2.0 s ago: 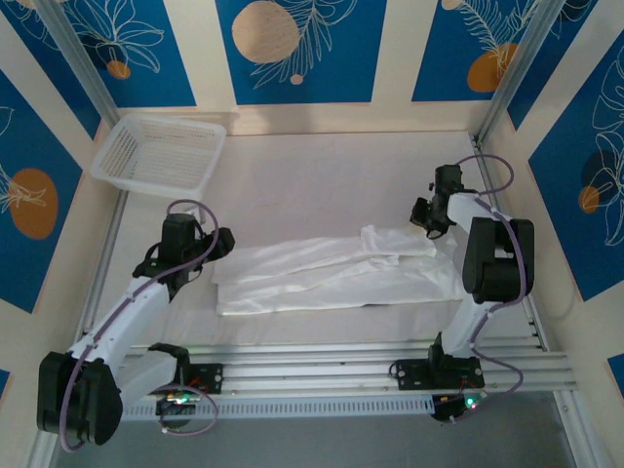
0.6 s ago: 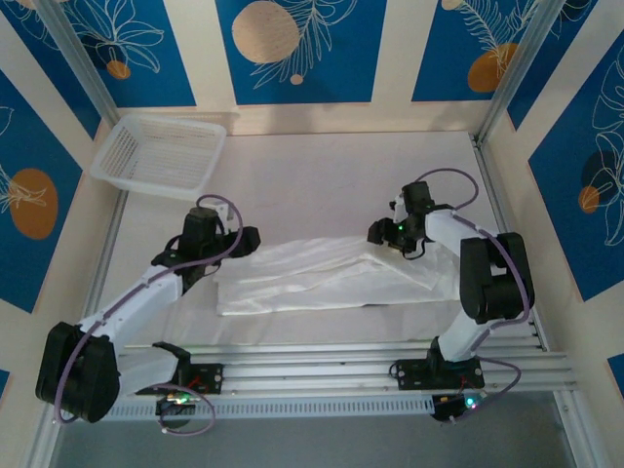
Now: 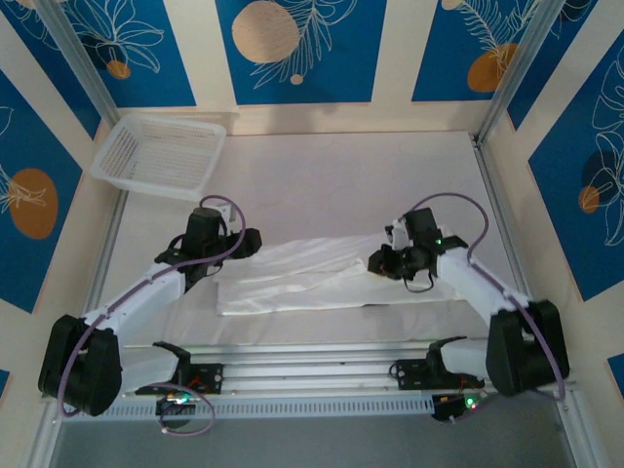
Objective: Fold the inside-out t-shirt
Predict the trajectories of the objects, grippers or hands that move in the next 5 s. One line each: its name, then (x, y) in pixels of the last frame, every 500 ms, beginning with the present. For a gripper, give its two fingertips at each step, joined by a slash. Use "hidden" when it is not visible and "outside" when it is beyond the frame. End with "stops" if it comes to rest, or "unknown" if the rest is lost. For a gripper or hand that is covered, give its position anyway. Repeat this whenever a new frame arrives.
white t-shirt: (343, 272) (343, 272) (348, 257) (354, 241) (354, 238) (352, 237) (351, 225) (349, 214) (347, 214) (342, 216) (329, 224)
robot's left gripper: (238, 239)/(258, 237) (266, 243)/(268, 243) (292, 253)/(292, 253) (319, 197)/(319, 197) (301, 176)/(301, 176) (293, 218)/(293, 218) (305, 184)/(305, 184) (304, 181)/(304, 181) (311, 187)/(311, 187) (309, 189)/(309, 189) (295, 189)/(296, 189)
robot's right gripper: (369, 267)/(373, 269) (400, 252)/(408, 259) (411, 266)/(411, 266) (394, 268)/(394, 268) (369, 262)/(369, 262) (418, 271)/(418, 271) (387, 265)/(387, 265) (334, 282)/(334, 282) (410, 251)/(410, 251) (393, 265)/(393, 265) (326, 299)/(326, 299)

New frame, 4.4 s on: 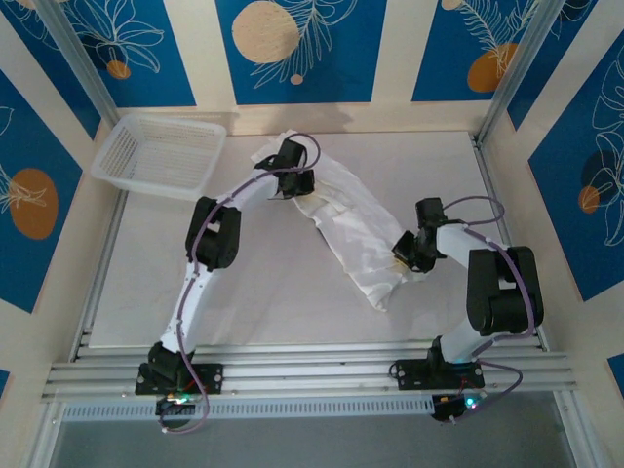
white t-shirt: (344, 214) (331, 222) (317, 230) (304, 238) (304, 238) (304, 238) (307, 244) (310, 239) (307, 202) (308, 193) (309, 195)
robot's left gripper: (310, 188)/(310, 188) (300, 189)/(300, 189) (271, 188)/(278, 187) (254, 260)/(265, 255) (263, 296)/(276, 288) (271, 288)/(279, 283) (275, 281)/(275, 281) (274, 290)/(274, 290) (266, 204)/(266, 204) (264, 178)/(276, 170) (273, 225)/(282, 221)
robot's right gripper: (400, 260)/(400, 260) (344, 295)/(344, 295) (337, 278)/(347, 283) (341, 296)/(352, 302) (334, 295)/(334, 295) (333, 295)/(333, 295) (335, 292)/(335, 292) (350, 291)/(350, 291) (340, 191)/(340, 191) (336, 153)/(349, 159) (344, 220)/(357, 227)

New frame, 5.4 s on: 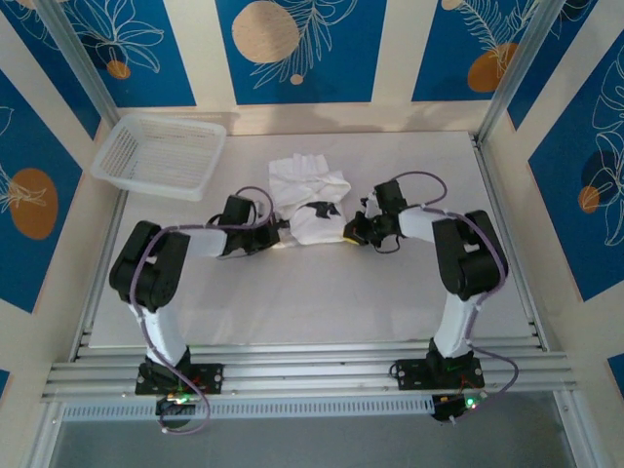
white t-shirt: (309, 201) (314, 244) (316, 261) (316, 260) (316, 259) (316, 259) (320, 264) stops
robot's left gripper: (280, 239)/(280, 239) (276, 293)/(291, 290) (289, 279)/(295, 277) (273, 235)/(273, 235) (264, 198)/(277, 192) (271, 214)/(285, 208) (291, 216)/(299, 213) (277, 225)/(290, 222) (287, 220)/(291, 219) (295, 218)/(295, 218) (297, 221)/(297, 221)
robot's right gripper: (344, 236)/(344, 236) (355, 281)/(367, 287) (355, 254)/(357, 255) (344, 221)/(344, 221) (348, 189)/(358, 197) (344, 216)/(356, 223) (344, 222)/(356, 229) (344, 223)/(356, 229) (345, 223)/(357, 230) (359, 213)/(375, 223) (341, 221)/(350, 226)

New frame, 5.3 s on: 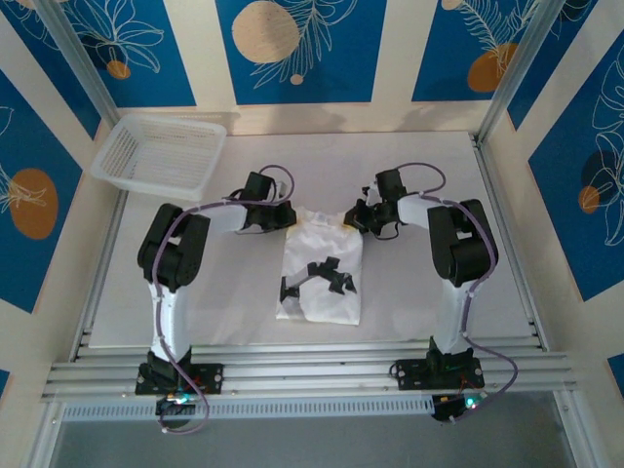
white t-shirt: (322, 267) (329, 226) (329, 243) (341, 250) (351, 245) (351, 239) (352, 240) (394, 233) (425, 231) (429, 201) (428, 160)
robot's left gripper: (297, 221)/(297, 221) (281, 156)/(281, 156) (291, 276)/(291, 276) (312, 220)/(312, 220) (317, 224)/(317, 224) (295, 209)/(305, 208) (299, 246)/(316, 244) (360, 233)/(370, 230) (362, 224)/(385, 223) (283, 218)/(309, 221) (241, 223)/(276, 225)
robot's right gripper: (343, 224)/(344, 224) (344, 152)/(345, 151) (340, 272)/(340, 272) (372, 239)/(373, 239) (377, 228)/(379, 229) (381, 205)/(397, 210) (371, 231)/(385, 239) (413, 242)/(419, 260) (430, 252)/(433, 269) (437, 209)/(438, 211) (430, 160)/(431, 165)

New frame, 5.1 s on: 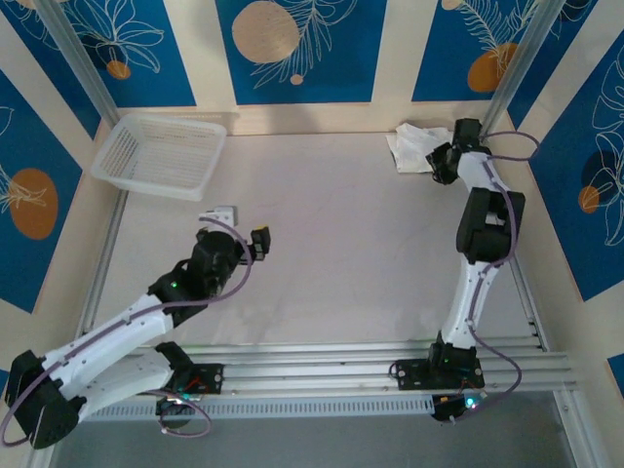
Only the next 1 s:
robot's left gripper: (223, 226)/(260, 226) (163, 243)/(201, 236) (181, 237)/(214, 237)
robot's right gripper: (431, 161)/(436, 169) (426, 210)/(446, 219) (397, 226)/(427, 228)

